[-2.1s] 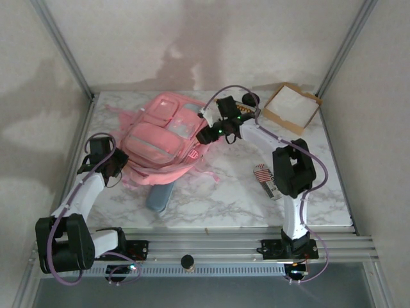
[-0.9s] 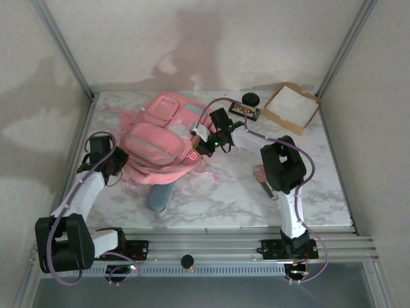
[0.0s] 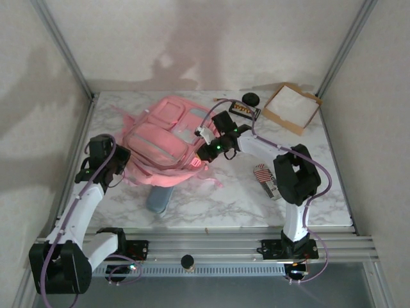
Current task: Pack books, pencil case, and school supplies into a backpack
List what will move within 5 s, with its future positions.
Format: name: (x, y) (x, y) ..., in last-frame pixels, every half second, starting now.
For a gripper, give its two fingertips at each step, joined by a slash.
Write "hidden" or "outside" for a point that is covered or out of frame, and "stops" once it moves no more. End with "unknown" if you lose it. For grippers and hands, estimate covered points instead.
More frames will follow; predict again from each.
robot's left gripper: (130, 151)/(131, 150) (130, 161)/(131, 159) (131, 151)/(139, 143) (194, 166)/(202, 166) (191, 164)/(199, 165) (190, 162)/(197, 163) (191, 164)/(196, 165) (192, 164)/(196, 164) (194, 162)/(196, 162) (193, 160)/(193, 160) (184, 162)/(184, 162)
robot's right gripper: (198, 156)/(198, 156) (190, 165)/(191, 163) (202, 147)/(214, 144) (205, 139)/(215, 144) (194, 145)/(200, 150) (194, 144)/(195, 145) (194, 143)/(194, 144) (195, 143)/(195, 144) (196, 143)/(196, 143) (195, 141)/(196, 141) (196, 132)/(196, 132)

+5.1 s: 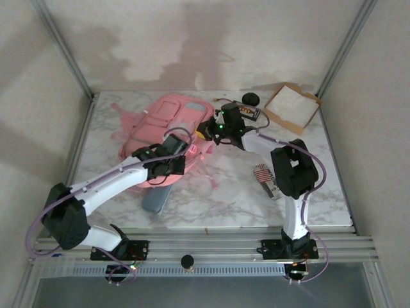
pink backpack: (167, 140) (171, 137) (175, 136) (175, 133) (176, 132) (179, 132) stops
blue-grey pencil case: (158, 193) (164, 192) (169, 193) (170, 193) (172, 193) (175, 195) (176, 195) (176, 195) (177, 196) (178, 198) (179, 199)
robot's left gripper: (181, 165)/(181, 165) (178, 163)/(178, 163) (185, 159)/(185, 159) (176, 153)/(176, 153) (148, 151)/(148, 151) (154, 150)/(154, 150) (156, 150)/(156, 150) (156, 149)/(156, 149) (153, 147)/(153, 147) (138, 136)/(138, 136) (128, 132)/(135, 129)
robot's right gripper: (197, 129)/(197, 130) (202, 118)/(208, 124) (187, 138)/(193, 143) (187, 130)/(187, 130) (197, 126)/(197, 126) (193, 128)/(203, 127) (170, 147)/(181, 133) (171, 149)/(178, 135) (171, 136)/(171, 135) (172, 125)/(172, 124) (179, 115)/(179, 114)

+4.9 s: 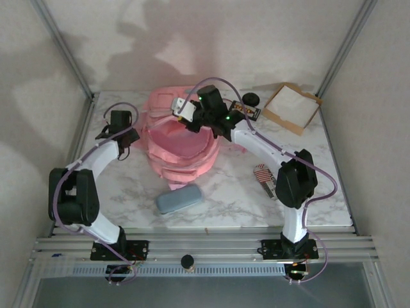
blue-grey pencil case: (179, 199) (179, 200) (179, 200) (179, 200) (180, 200) (180, 201) (180, 201) (180, 201) (179, 200) (178, 194) (186, 174)
robot's left gripper: (131, 133)/(133, 132) (131, 128)/(149, 127) (153, 115)/(170, 124) (164, 119)/(177, 127) (171, 121)/(171, 122) (171, 116)/(171, 116) (170, 114)/(170, 114) stops
robot's right gripper: (179, 115)/(179, 114) (178, 113)/(179, 112) (178, 115)/(178, 114) (180, 113)/(181, 113) (182, 112)/(182, 111) (197, 112)/(206, 104) (207, 160)/(226, 152) (189, 205)/(196, 185) (187, 211)/(188, 188) (184, 203)/(184, 191) (185, 190)/(186, 184)

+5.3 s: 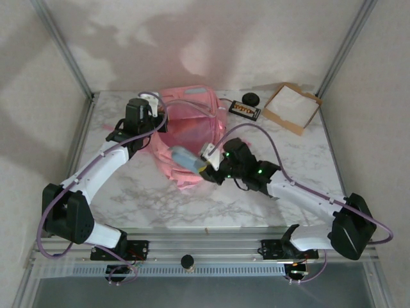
pink backpack: (188, 134) (194, 133) (195, 137) (196, 137) (197, 138) (197, 138) stops
blue-grey pencil case: (191, 162) (201, 147) (197, 138) hidden hidden hidden hidden hidden hidden hidden hidden
robot's left gripper: (170, 113)/(170, 113) (182, 120)/(182, 120) (193, 138)/(193, 138) (200, 139)/(200, 139) (208, 144)/(208, 144) (210, 143)/(210, 143) (213, 142)/(221, 143) (184, 143)/(194, 141) (173, 149)/(182, 143) (168, 148)/(178, 142) (166, 150)/(176, 144)
robot's right gripper: (200, 169)/(203, 164) (202, 150)/(204, 150) (195, 133)/(197, 135) (192, 127)/(201, 133) (212, 138)/(222, 141) (200, 137)/(201, 138) (199, 139)/(206, 141) (226, 163)/(236, 165) (182, 176)/(198, 174) (183, 174)/(197, 175) (188, 171)/(198, 173)

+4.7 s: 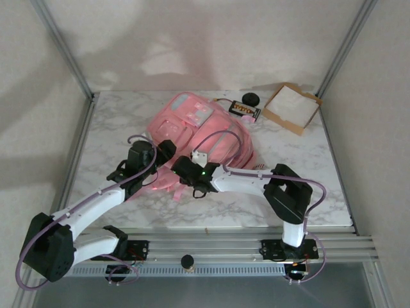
pink backpack: (200, 140) (199, 140) (199, 140) (199, 140) (198, 139) (193, 137) (186, 134) (183, 136) stops
robot's left gripper: (167, 150)/(177, 144) (165, 151)/(176, 144) (165, 155)/(176, 147) (181, 163)/(187, 153) (190, 152)/(190, 152) (180, 150)/(180, 150) (167, 141)/(167, 141) (162, 165)/(164, 152) (177, 165)/(178, 159) (181, 163)/(181, 162) (167, 158)/(167, 158)
robot's right gripper: (186, 173)/(198, 174) (191, 172)/(198, 173) (195, 169)/(195, 169) (193, 165)/(194, 165) (192, 165)/(192, 165) (198, 166)/(198, 166) (210, 155)/(210, 155) (187, 169)/(187, 169) (185, 169)/(185, 169) (186, 168)/(186, 168) (207, 160)/(207, 160)

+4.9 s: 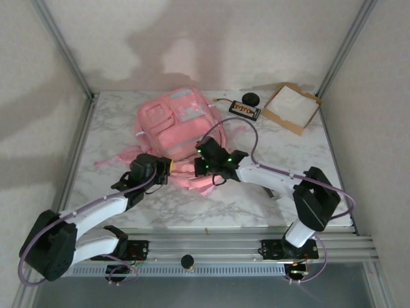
pink backpack: (181, 136) (178, 136) (178, 136) (178, 136) (178, 136) (178, 136) (177, 136) (176, 136) (174, 135) stops
robot's left gripper: (175, 161)/(175, 160) (150, 149)/(150, 149) (151, 163)/(153, 149) (174, 165)/(174, 153) (184, 160)/(184, 155) (184, 158)/(184, 157) (178, 157)/(178, 157) (169, 158)/(172, 147) (141, 145)/(149, 132) (129, 137)/(140, 125) (130, 143)/(141, 130)
robot's right gripper: (199, 165)/(199, 165) (204, 153)/(204, 153) (198, 157)/(198, 157) (198, 157)/(198, 157) (198, 158)/(198, 158) (204, 155)/(204, 155) (212, 135)/(213, 135) (219, 130)/(229, 127) (202, 132)/(210, 125) (190, 144)/(192, 135) (188, 148)/(190, 140)

